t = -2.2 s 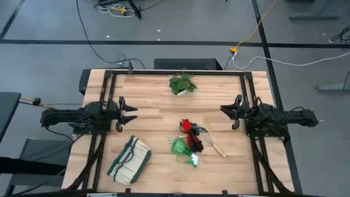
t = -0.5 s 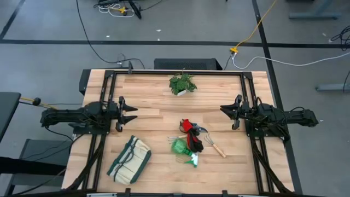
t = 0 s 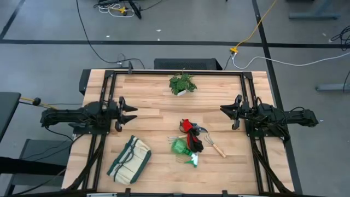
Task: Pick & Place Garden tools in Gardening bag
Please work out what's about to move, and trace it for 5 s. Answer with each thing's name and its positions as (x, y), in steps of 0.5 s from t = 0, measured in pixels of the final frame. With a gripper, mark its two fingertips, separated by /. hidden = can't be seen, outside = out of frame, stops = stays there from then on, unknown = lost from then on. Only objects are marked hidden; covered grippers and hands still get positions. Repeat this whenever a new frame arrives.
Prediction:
canvas gardening bag with green trim: (130, 160) (130, 160) (130, 160) (130, 160) (130, 160) (130, 160) (130, 161) (132, 164) (134, 165) (136, 155) (137, 130)
robot's left gripper: (138, 110)/(137, 116) (133, 118)/(134, 123) (128, 140)/(128, 143) (123, 142)/(124, 146) (123, 145)/(125, 149) (122, 147)/(124, 151) (124, 149)/(125, 153) (129, 155)/(129, 158) (129, 155)/(129, 155) (130, 146)/(130, 146) (131, 126)/(131, 126)

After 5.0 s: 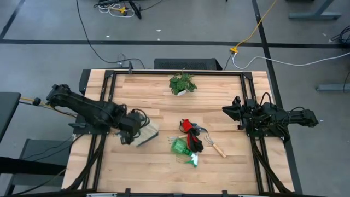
canvas gardening bag with green trim: (137, 130) (140, 124) (138, 122) (138, 128) (139, 130) (144, 132) (149, 135) stops
robot's left gripper: (131, 126)/(131, 126) (141, 114)/(141, 114) (143, 124)/(143, 124) (140, 133)/(140, 133) (142, 136)/(142, 136) (148, 138)/(148, 138) (151, 140)/(151, 141) (150, 141)/(150, 142) stops
robot's right gripper: (223, 110)/(222, 108) (222, 110)/(222, 108) (221, 111)/(221, 109) (221, 111)/(221, 109) (224, 109)/(223, 107) (202, 113)/(202, 112) (176, 123)/(177, 121) (167, 129)/(168, 127) (164, 131)/(165, 128) (159, 135)/(160, 132) (157, 138)/(158, 135)

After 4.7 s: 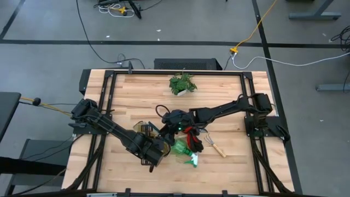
robot's left gripper: (153, 142)/(153, 143) (153, 142)/(153, 143) (152, 143)/(152, 144) (151, 147)/(151, 147) (148, 152)/(148, 152) (146, 156)/(146, 156) (146, 162)/(146, 162) (147, 156)/(147, 156) (150, 149)/(150, 151) (151, 146)/(151, 150) (150, 141)/(150, 147)
robot's right gripper: (158, 137)/(159, 133) (157, 140)/(158, 136) (158, 139)/(159, 137) (159, 135)/(159, 135) (162, 128)/(162, 128) (165, 121)/(165, 121) (165, 115)/(165, 115) (164, 114)/(164, 114) (164, 117)/(164, 117) (163, 120)/(163, 119) (163, 122)/(164, 118)

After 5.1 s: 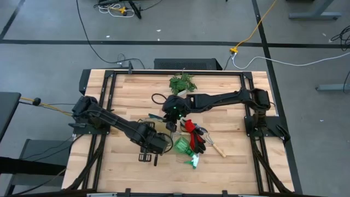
green spray bottle: (186, 150) (186, 150) (186, 150) (186, 150) (186, 150) (185, 149) (184, 150) (183, 150) (183, 150) (182, 149) (176, 142)
robot's left gripper: (150, 141)/(150, 147) (148, 135)/(148, 142) stops
robot's right gripper: (163, 121)/(164, 118) (174, 127)/(175, 123) (185, 145)/(187, 141) (189, 153)/(190, 148) (188, 157)/(190, 152) (187, 156)/(188, 151) (187, 156)/(190, 150) (185, 158)/(187, 152) (186, 158)/(188, 153) (189, 155)/(190, 151) (187, 146)/(189, 142)

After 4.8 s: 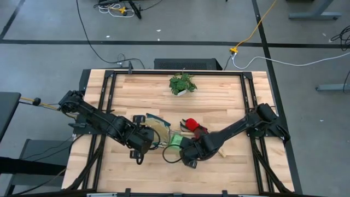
green spray bottle: (180, 147) (170, 136) (161, 128) (152, 127) (148, 126) (150, 129) (151, 130) (151, 132) (152, 134) (154, 137) (155, 138)
robot's right gripper: (189, 151)/(190, 146) (181, 140)/(182, 135) (165, 133)/(166, 128) (155, 134)/(156, 130) (151, 134)/(152, 129) (154, 138)/(155, 134) (158, 140)/(158, 136) (159, 141)/(159, 136) (160, 143)/(160, 137) (160, 144)/(160, 137) (169, 144)/(170, 137)

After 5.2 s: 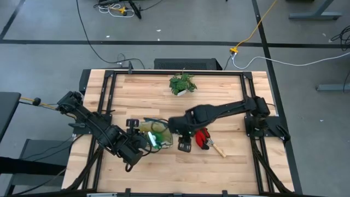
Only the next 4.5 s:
red and black gardening gloves: (198, 133) (198, 133) (198, 133) (198, 133) (200, 133) (200, 131) (193, 124) (184, 118) (173, 119) (162, 119)
wooden-handled hand cultivator: (215, 146) (215, 146) (215, 146) (215, 146) (214, 146) (213, 145) (212, 142) (212, 140) stops
robot's right gripper: (181, 143)/(183, 135) (195, 143)/(198, 136) (198, 135)/(203, 130) (192, 130)/(196, 124) (194, 129)/(197, 124) (196, 125)/(196, 125) (194, 116)/(194, 116) (182, 112)/(182, 112) (172, 111)/(172, 111) (162, 114)/(162, 114)

